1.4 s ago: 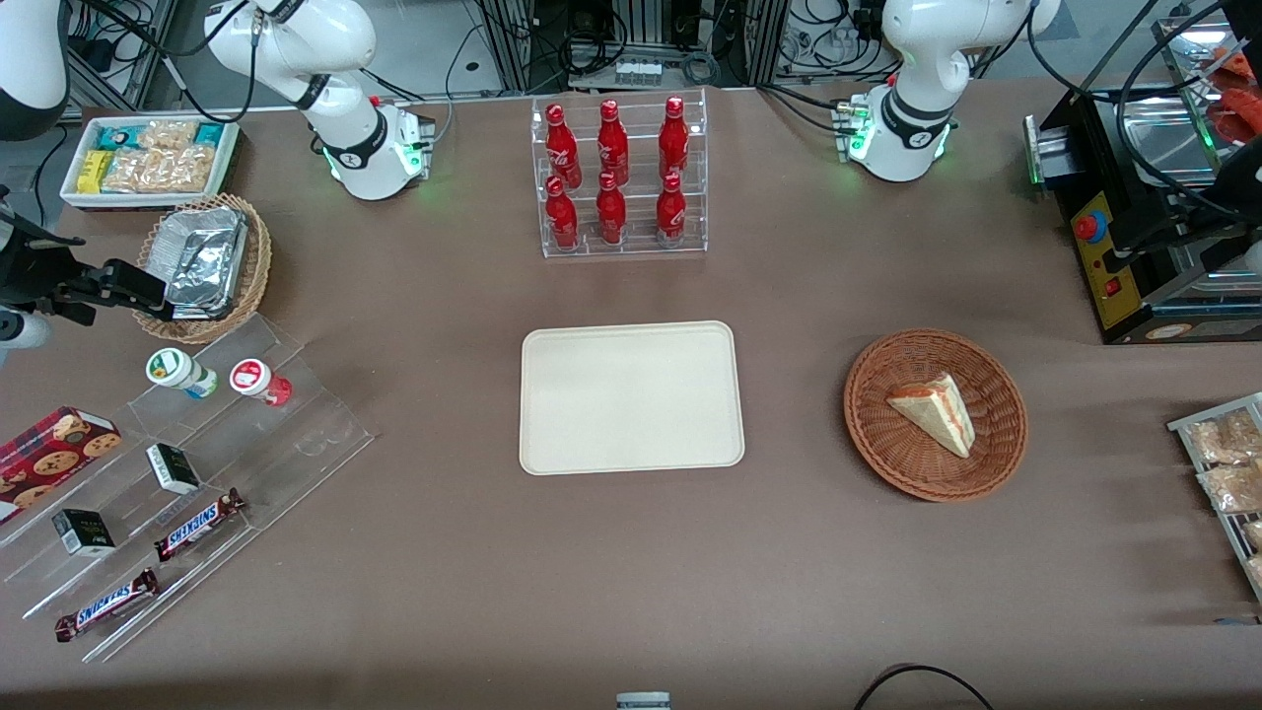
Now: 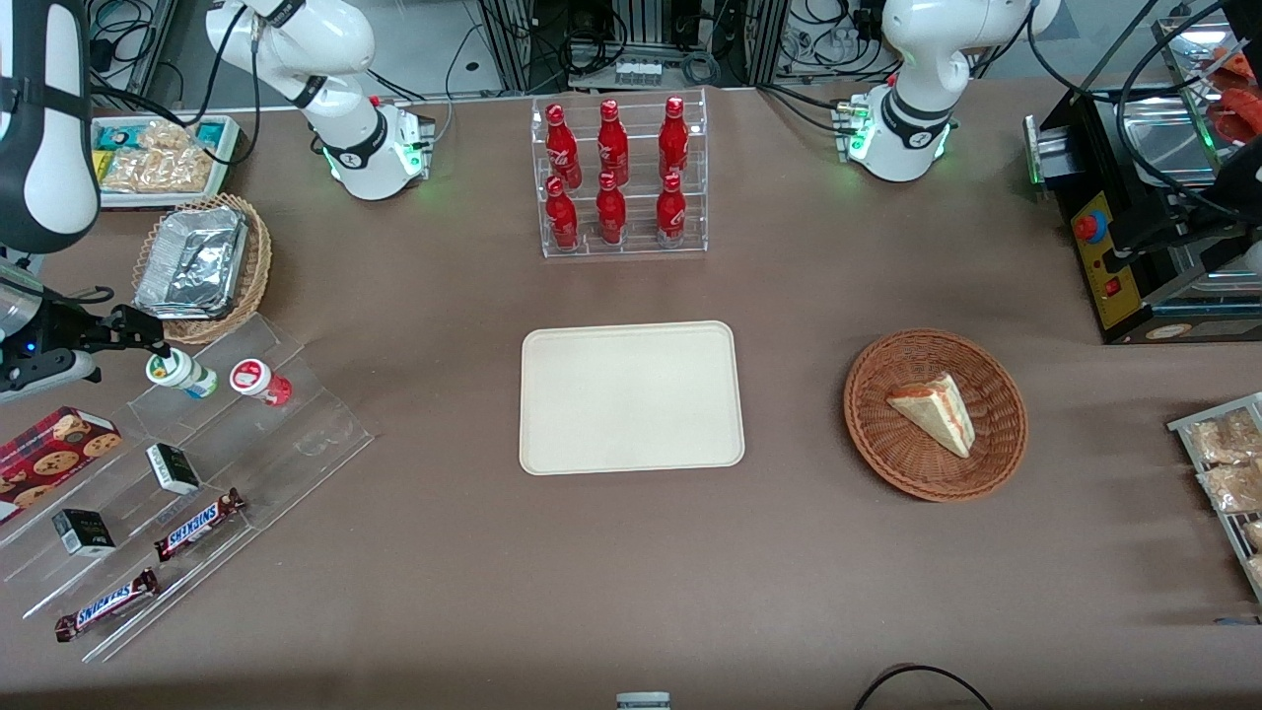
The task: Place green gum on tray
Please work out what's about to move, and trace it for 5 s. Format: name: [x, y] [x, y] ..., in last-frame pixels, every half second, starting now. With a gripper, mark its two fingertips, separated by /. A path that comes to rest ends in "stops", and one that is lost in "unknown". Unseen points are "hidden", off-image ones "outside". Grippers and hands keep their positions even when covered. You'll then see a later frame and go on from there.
green gum bottle with white lid: [181, 373] [181, 373] [181, 373] [181, 373] [181, 373] [160, 371] [223, 365] hidden hidden hidden hidden
gripper: [103, 376]/[167, 354] [127, 385]/[187, 357] [134, 389]/[194, 361] [141, 388]/[196, 363] [155, 386]/[190, 370] [130, 382]/[167, 364] [179, 374]/[219, 355] [342, 356]/[383, 344] [514, 371]/[551, 366] [592, 386]/[626, 384] [612, 383]/[644, 382]

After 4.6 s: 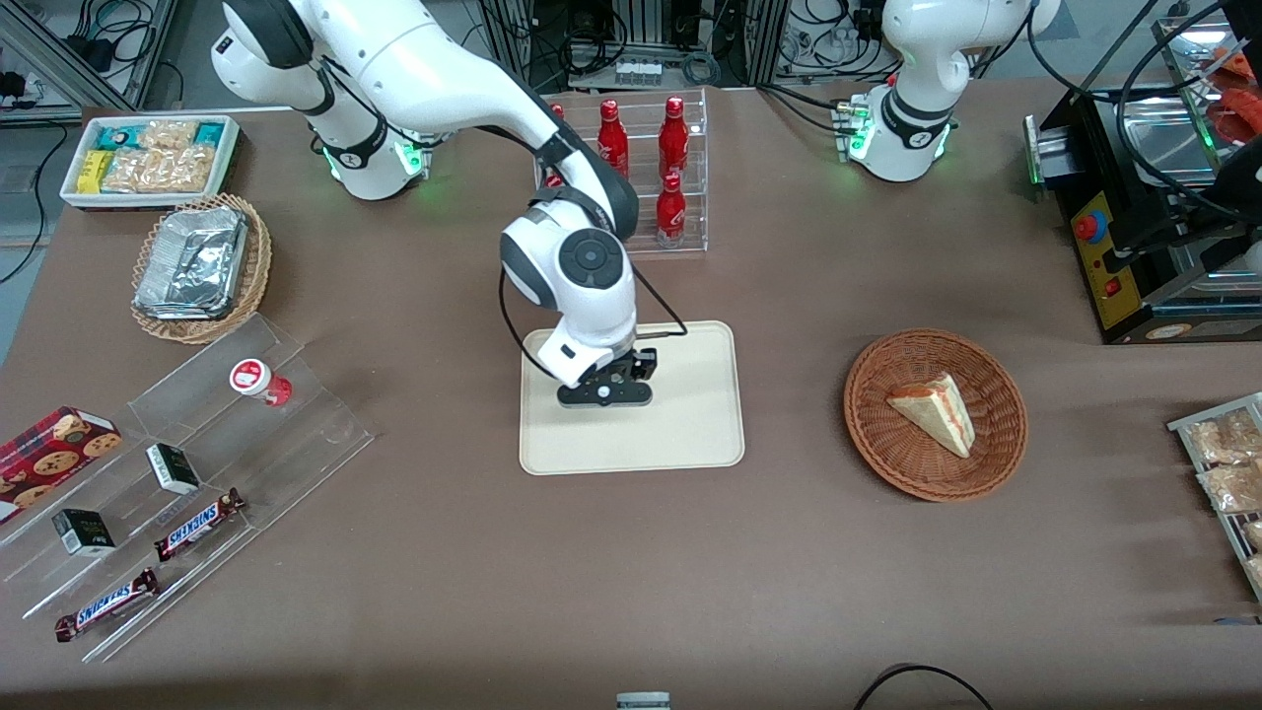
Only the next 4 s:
gripper: [596, 384]/[630, 383] [612, 385]/[644, 384] [609, 389]/[645, 389] [583, 392]/[637, 394] [461, 372]/[525, 376] [282, 339]/[350, 343] [167, 338]/[236, 341] [117, 331]/[184, 334] unknown

